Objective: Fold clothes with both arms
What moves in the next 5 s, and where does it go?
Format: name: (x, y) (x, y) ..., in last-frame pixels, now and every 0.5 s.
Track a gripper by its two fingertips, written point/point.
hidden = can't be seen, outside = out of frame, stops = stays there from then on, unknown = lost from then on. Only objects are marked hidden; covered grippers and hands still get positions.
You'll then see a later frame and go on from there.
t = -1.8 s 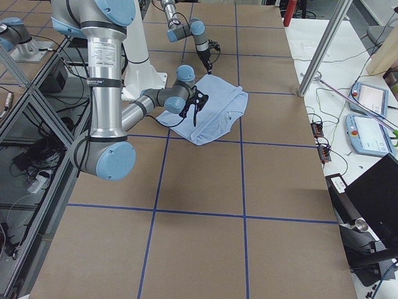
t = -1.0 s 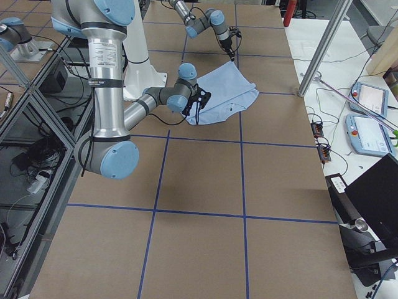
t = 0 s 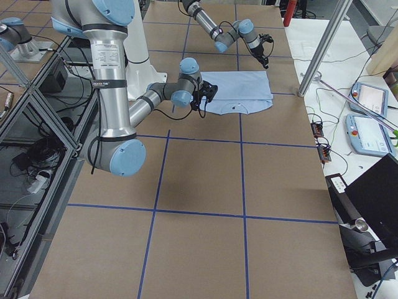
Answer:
robot's left gripper: (265, 68)/(267, 69) (252, 65)/(256, 67) (243, 67)/(246, 69) stops
robot's right gripper: (207, 97)/(200, 110) (211, 86)/(205, 99) (201, 78)/(198, 90) (194, 86)/(196, 93) (192, 91)/(195, 96) (191, 94)/(192, 96) (193, 95)/(193, 96) (191, 103)/(191, 103) (187, 108)/(187, 108) (187, 107)/(188, 111) (195, 101)/(198, 108)

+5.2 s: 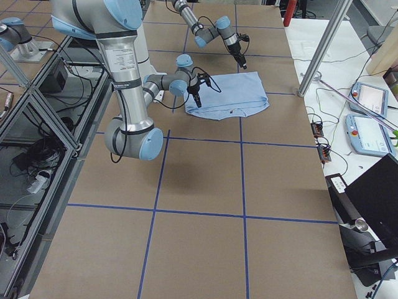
robot's left gripper: (242, 67)/(246, 69) (242, 67)/(246, 69) (242, 67)/(246, 69) (242, 67)/(246, 69) (242, 67)/(246, 69) (243, 67)/(246, 68) (242, 63)/(245, 63) (242, 59)/(245, 58) (242, 58)/(245, 58) stops
robot's right gripper: (199, 101)/(201, 107) (202, 105)/(203, 107) (205, 106)/(205, 106) (204, 112)/(204, 112) (203, 113)/(203, 113) (202, 110)/(204, 114) (202, 103)/(202, 113) (200, 103)/(195, 114) (198, 108)/(193, 118) (197, 110)/(192, 118) (196, 112)/(192, 119)

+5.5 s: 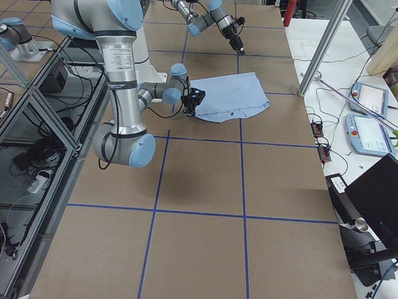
light blue shirt: (228, 97) (225, 97) (222, 96) (219, 96) stops
robot's left gripper: (241, 55)/(244, 55) (238, 56)/(241, 55) (226, 56)/(230, 55) (202, 62)/(207, 61) (183, 71)/(188, 73) (175, 74)/(179, 76) (177, 74)/(181, 76) (179, 74)/(183, 76) stops
robot's right gripper: (194, 115)/(194, 116) (191, 110)/(191, 111) (181, 105)/(181, 105) (179, 102)/(178, 103) stops

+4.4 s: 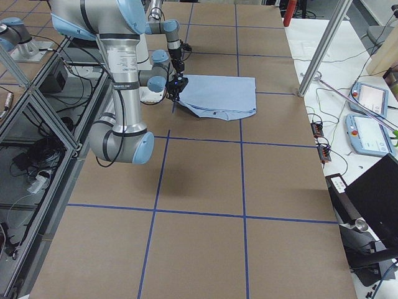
light blue shirt: (218, 96) (218, 96) (217, 96) (215, 95) (213, 94) (216, 94) (222, 96) (226, 97) stops
robot's left gripper: (179, 75)/(182, 77) (179, 77)/(181, 77) (179, 75)/(180, 76) (178, 70)/(178, 70) (176, 60)/(177, 60) (192, 59)/(192, 59) (214, 62)/(214, 62) (226, 65)/(226, 65) (232, 65)/(232, 65) (237, 68)/(237, 68) (250, 65)/(253, 68)
robot's right gripper: (179, 100)/(178, 100) (179, 100)/(179, 100) (179, 100)/(179, 100) (177, 96)/(177, 97) (178, 91)/(178, 92) (196, 86)/(196, 86) (223, 92)/(223, 92) (235, 97)/(235, 98) (238, 97)/(238, 98) (240, 98)/(240, 99) (261, 101)/(258, 110)

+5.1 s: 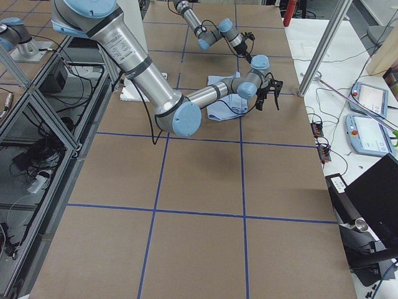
robot's left gripper: (251, 63)/(254, 67) (251, 60)/(255, 62) (254, 51)/(257, 52) (253, 50)/(256, 51) (252, 51)/(256, 51) (252, 51)/(256, 51) (251, 53)/(255, 53) (243, 63)/(246, 64) (235, 75)/(235, 75) (233, 80)/(233, 80) (235, 83)/(235, 83)
robot's right gripper: (264, 100)/(260, 110) (254, 90)/(250, 101) (232, 91)/(232, 92) (227, 93)/(227, 93) (229, 95)/(229, 95) (239, 99)/(239, 99) (261, 96)/(261, 96) (267, 98)/(267, 98) (262, 99)/(262, 99) (241, 96)/(241, 96) (237, 99)/(237, 99)

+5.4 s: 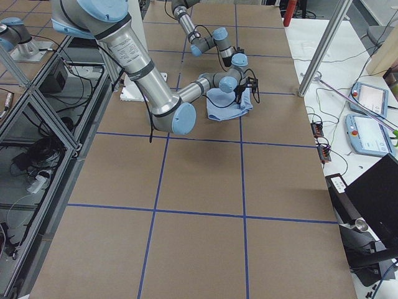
robot's left gripper: (237, 83)/(237, 83) (252, 79)/(252, 79) (264, 70)/(264, 70) (262, 65)/(262, 65) (244, 73)/(244, 73) (230, 82)/(230, 82) (231, 82)/(231, 82) (240, 83)/(240, 83) (258, 76)/(258, 76) (268, 61)/(268, 61) (259, 36)/(259, 36)
robot's right gripper: (238, 103)/(238, 103) (244, 107)/(244, 107) (257, 111)/(257, 111) (263, 116)/(263, 116) (265, 127)/(265, 127) (267, 132)/(267, 132) (255, 137)/(255, 137) (250, 140)/(250, 140) (249, 141)/(249, 141) (249, 146)/(249, 146) (252, 164)/(252, 164)

